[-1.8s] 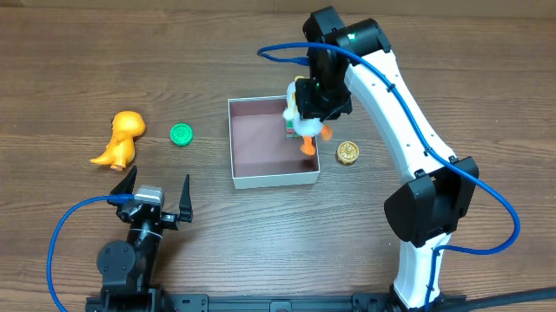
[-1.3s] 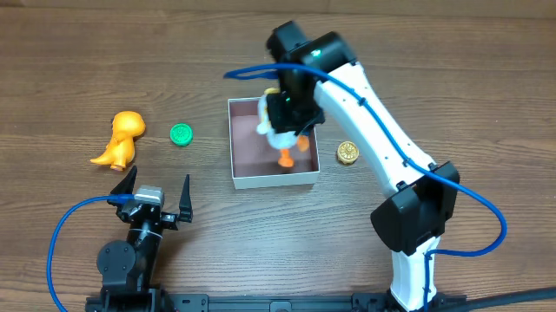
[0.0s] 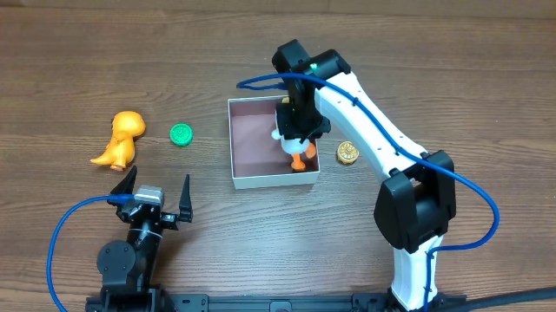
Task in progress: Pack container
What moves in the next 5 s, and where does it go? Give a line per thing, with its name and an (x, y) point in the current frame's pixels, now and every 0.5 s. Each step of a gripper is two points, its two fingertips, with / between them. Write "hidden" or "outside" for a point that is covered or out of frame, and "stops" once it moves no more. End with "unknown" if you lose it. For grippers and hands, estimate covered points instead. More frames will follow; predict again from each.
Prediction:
white plush duck with yellow hat: (293, 135) (288, 138) (282, 141) (281, 141) (283, 142) (287, 142) (290, 143) stops
robot's right gripper: (292, 138)/(304, 137) (283, 146)/(317, 141) (284, 130)/(310, 126) (267, 128)/(267, 128) (258, 136)/(258, 136) (266, 136)/(266, 136) (281, 145)/(281, 145) (271, 121)/(271, 121) (278, 112)/(278, 112) (287, 121)/(287, 121) (290, 131)/(290, 131)

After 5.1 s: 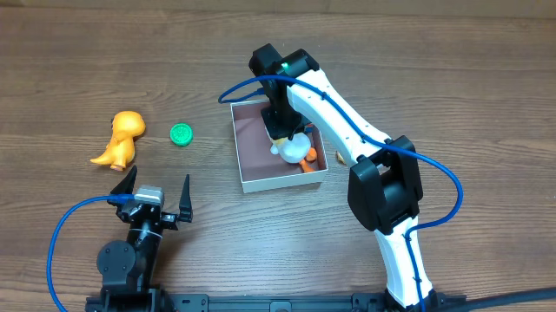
white plush duck with yellow hat: (292, 144) (295, 146) (292, 144) (288, 141) (289, 142) (289, 142) (299, 148) (308, 153) stops
white box with pink interior: (279, 145) (279, 145) (279, 145) (279, 145) (279, 145) (279, 145) (289, 151) (299, 156) stops
multicoloured puzzle cube: (301, 120) hidden hidden hidden hidden (301, 120) (310, 124) (318, 128) stops
robot's right gripper: (292, 133)/(292, 133) (300, 144)/(300, 144) (305, 151)/(305, 151) (292, 130)/(292, 130) (274, 117)/(274, 117) (279, 131)/(279, 131) (294, 141)/(294, 141) (296, 135)/(296, 135) (314, 90)/(314, 90) (369, 93)/(369, 93) (366, 135)/(366, 135)

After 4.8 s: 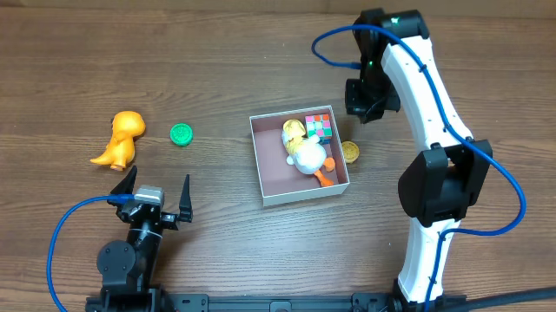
white plush duck with yellow hat: (308, 153) (308, 153) (308, 153) (308, 153) (306, 152) (296, 151) (287, 150) (283, 148) stops
white box with pink interior: (299, 156) (299, 156) (299, 156) (299, 156) (297, 156) (286, 154) (276, 152) (271, 151) stops
multicoloured puzzle cube: (318, 128) (318, 128) (318, 128) (318, 128) (316, 128) (309, 128) (301, 128) (297, 128) stops
robot's right gripper: (366, 123)/(366, 123) (355, 142)/(355, 142) (352, 143)/(352, 143) (366, 149)/(366, 149) (352, 160)/(352, 160) (331, 161)/(331, 161) (320, 147)/(321, 147) (315, 132)/(315, 132) (334, 135)/(334, 135) (357, 132)/(382, 137) (349, 132)/(388, 141)

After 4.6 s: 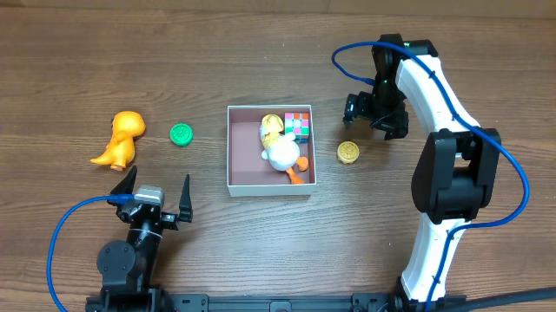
robot's right gripper: (350, 130)/(388, 137) (352, 135)/(391, 144) (345, 147)/(387, 150) (342, 139)/(383, 144) (336, 148)/(376, 152) (332, 141)/(372, 144) (330, 138)/(370, 141) (331, 154)/(370, 156) (328, 150)/(367, 150) (330, 154)/(369, 154) (331, 158)/(369, 158)

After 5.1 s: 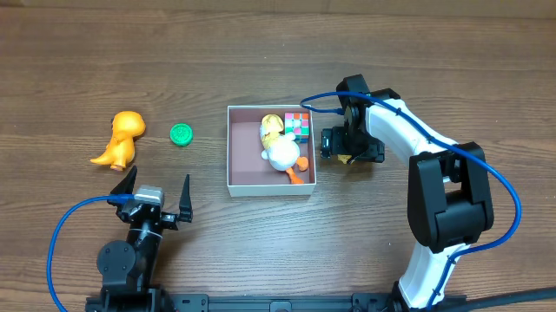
gold round disc: (347, 153) (347, 153) (347, 153) (348, 141) (348, 127) (336, 110) (293, 124) (267, 125) (262, 120) (258, 121) (255, 126)
robot's right gripper: (331, 158)/(369, 158) (334, 156)/(365, 156) (338, 156)/(360, 156) (339, 156)/(359, 156) (341, 128)/(362, 128) (329, 112)/(350, 110) (285, 129)/(306, 123) (254, 118)/(275, 111) (249, 122)/(270, 115) (245, 123)/(266, 116) (243, 128)/(264, 122)

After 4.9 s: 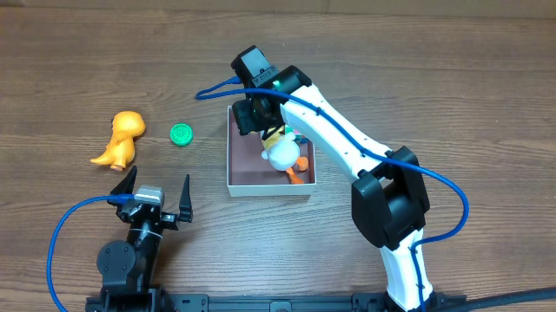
gold round disc: (256, 124) (249, 134) (242, 144) stops
robot's left gripper: (134, 169)/(183, 176) (134, 169)/(183, 176) (134, 169)/(183, 176) (134, 169)/(183, 176) (134, 169)/(183, 176) (131, 170)/(180, 175) (137, 166)/(185, 174) (120, 130)/(175, 140) (117, 109)/(168, 112) (136, 133)/(180, 127) (145, 134)/(189, 132)
robot's right gripper: (243, 126)/(264, 119) (242, 130)/(265, 123) (249, 93)/(283, 86) (345, 33)/(395, 38) (424, 45)/(470, 62) (436, 71)/(480, 89) stops

